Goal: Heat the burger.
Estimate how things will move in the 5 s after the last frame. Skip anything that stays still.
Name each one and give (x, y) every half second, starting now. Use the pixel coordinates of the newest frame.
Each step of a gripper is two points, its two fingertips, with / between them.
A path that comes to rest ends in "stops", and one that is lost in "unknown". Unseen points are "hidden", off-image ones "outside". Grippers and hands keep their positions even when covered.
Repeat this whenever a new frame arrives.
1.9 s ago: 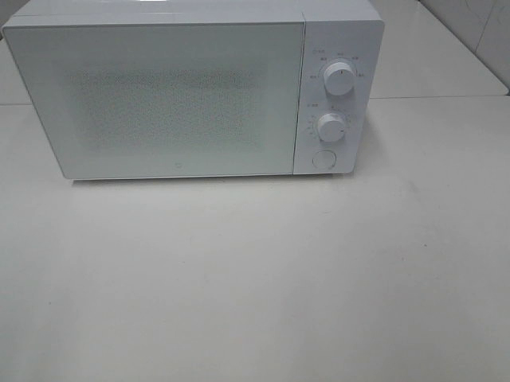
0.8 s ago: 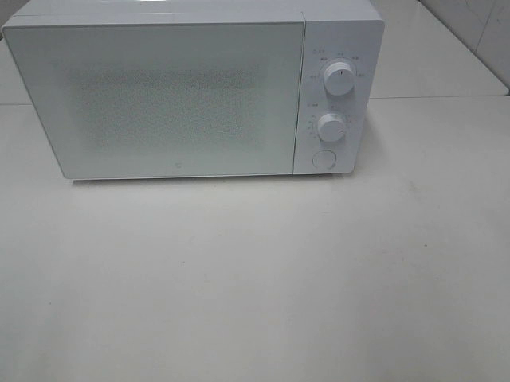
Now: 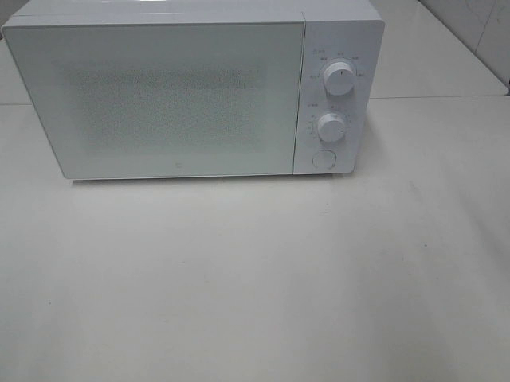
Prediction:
right gripper: outside outside (452, 175)/(453, 182) (425, 183)/(425, 190) (369, 173)/(370, 180) (340, 161)/(340, 167) (332, 156)/(333, 163) (325, 152)/(325, 158) (321, 154)/(321, 160) stops

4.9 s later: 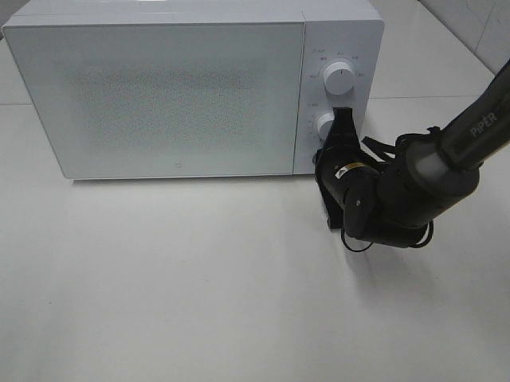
white microwave door: (163, 100) (138, 135) (114, 170) (110, 174) stops
right gripper: (320, 154)/(320, 160) (320, 154)/(320, 160) (319, 154)/(319, 160) (318, 144)/(318, 150) (331, 188)/(334, 193) (338, 172)/(341, 176) (334, 187)/(337, 191) (318, 175)/(317, 183) (330, 154)/(330, 171) (329, 141)/(331, 177) (312, 125)/(313, 169)

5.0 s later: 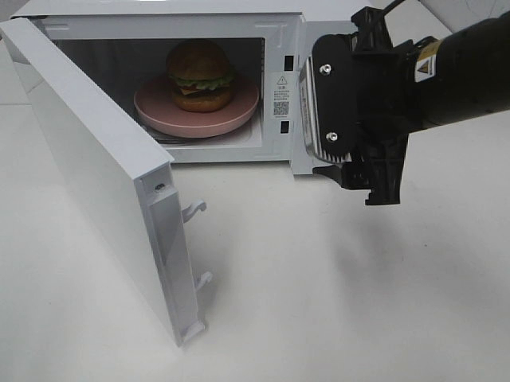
pink plate: (197, 104) (197, 104) (197, 104) (197, 104) (197, 104) (197, 104) (197, 104) (197, 103) (196, 107) (195, 115) (193, 127)
burger: (201, 76) (201, 76) (201, 76) (201, 76) (201, 76) (201, 76) (201, 76) (204, 77) (203, 81) (200, 88) (197, 98)
right gripper: (312, 125)/(313, 169) (265, 119)/(269, 164) (224, 112)/(230, 158) (212, 103)/(219, 147) (216, 100)/(223, 143) (211, 104)/(217, 140) (207, 115)/(211, 136) (200, 119)/(203, 131) (199, 125)/(201, 133) (202, 133)/(204, 142) (208, 144)/(209, 154)

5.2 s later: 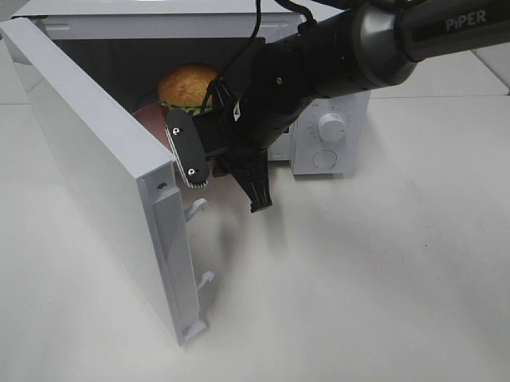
pink plate: (194, 134) (207, 146) (220, 158) (233, 171) (246, 186) (266, 198) (317, 196) (393, 191) (479, 199) (508, 201) (508, 188)
burger: (196, 105) (211, 117) (226, 129) (241, 139) (254, 144) (274, 148) (323, 143) (399, 136) (484, 146) (508, 155) hidden
right gripper: (212, 152)/(214, 162) (234, 165)/(236, 175) (257, 178)/(258, 188) (280, 191)/(281, 201) (305, 203)/(305, 214) (336, 213)/(336, 224) (397, 210)/(397, 222) (461, 201)/(461, 213) outside outside (508, 209)/(508, 222)

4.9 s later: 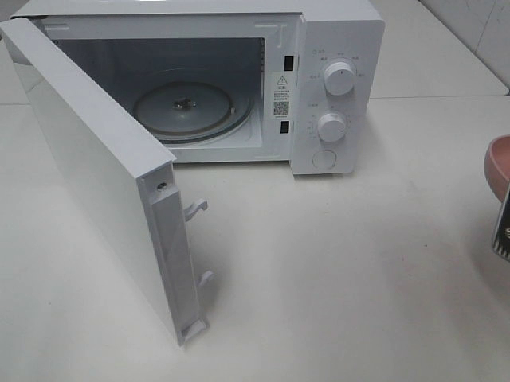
pink plate: (508, 188) hidden hidden hidden hidden hidden hidden (508, 286) stops
right gripper: (508, 208)/(508, 221) (508, 215)/(508, 227) (508, 238)/(508, 251) (508, 255)/(508, 269) (508, 265)/(508, 284) (508, 255)/(508, 286) outside outside outside outside outside

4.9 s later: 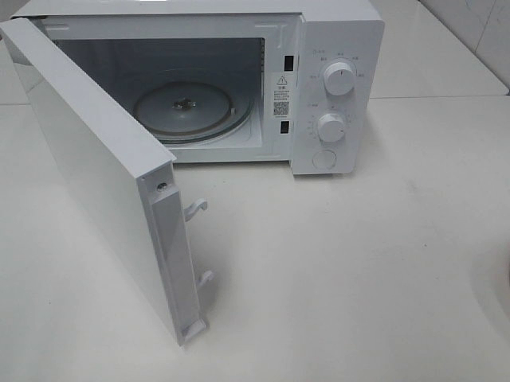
white microwave door: (110, 174) (110, 174) (110, 174) (110, 174) (110, 174) (110, 174) (110, 174) (110, 174) (110, 174) (118, 168) (139, 155)

